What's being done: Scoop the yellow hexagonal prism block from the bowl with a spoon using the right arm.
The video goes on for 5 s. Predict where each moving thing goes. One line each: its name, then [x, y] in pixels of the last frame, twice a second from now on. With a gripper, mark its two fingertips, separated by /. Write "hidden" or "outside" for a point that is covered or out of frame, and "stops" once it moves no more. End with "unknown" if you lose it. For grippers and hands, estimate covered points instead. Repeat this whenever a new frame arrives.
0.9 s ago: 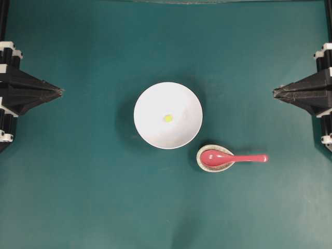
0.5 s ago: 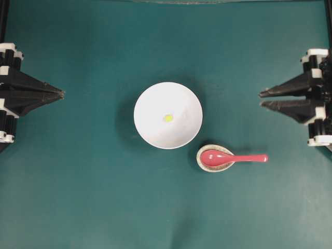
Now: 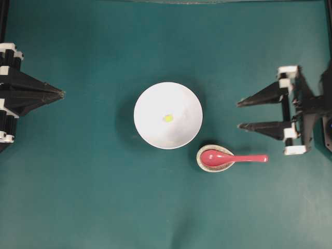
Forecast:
red spoon: [231, 158] [231, 158] [231, 158] [231, 158] [230, 159] [224, 155] [212, 139] [197, 118] [193, 112] [188, 115] [177, 112]
yellow hexagonal block: [168, 118] [168, 118] [168, 118] [168, 118] [168, 118] [168, 118] [168, 118] [168, 118] [168, 118] [163, 119] [153, 113]
robot's right gripper: [243, 135]/[240, 99] [235, 156]/[232, 125] [241, 173]/[237, 143] [242, 174]/[240, 145] [242, 169]/[240, 149] [245, 166]/[242, 146] [217, 134]/[217, 115] [202, 120]/[204, 103] [199, 118]/[202, 102] [192, 121]/[194, 105] [177, 119]/[180, 103]

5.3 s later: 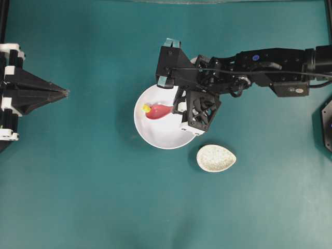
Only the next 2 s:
red spoon: [170, 110] [167, 105] [164, 96] [174, 96] [185, 95]
yellow hexagonal block: [146, 108] [143, 105] [141, 95] [157, 93] [167, 93]
robot's right gripper: [173, 115]/[175, 98] [169, 110]/[172, 93] [170, 107]/[172, 87] [188, 108]/[189, 87] [204, 107]/[204, 84]

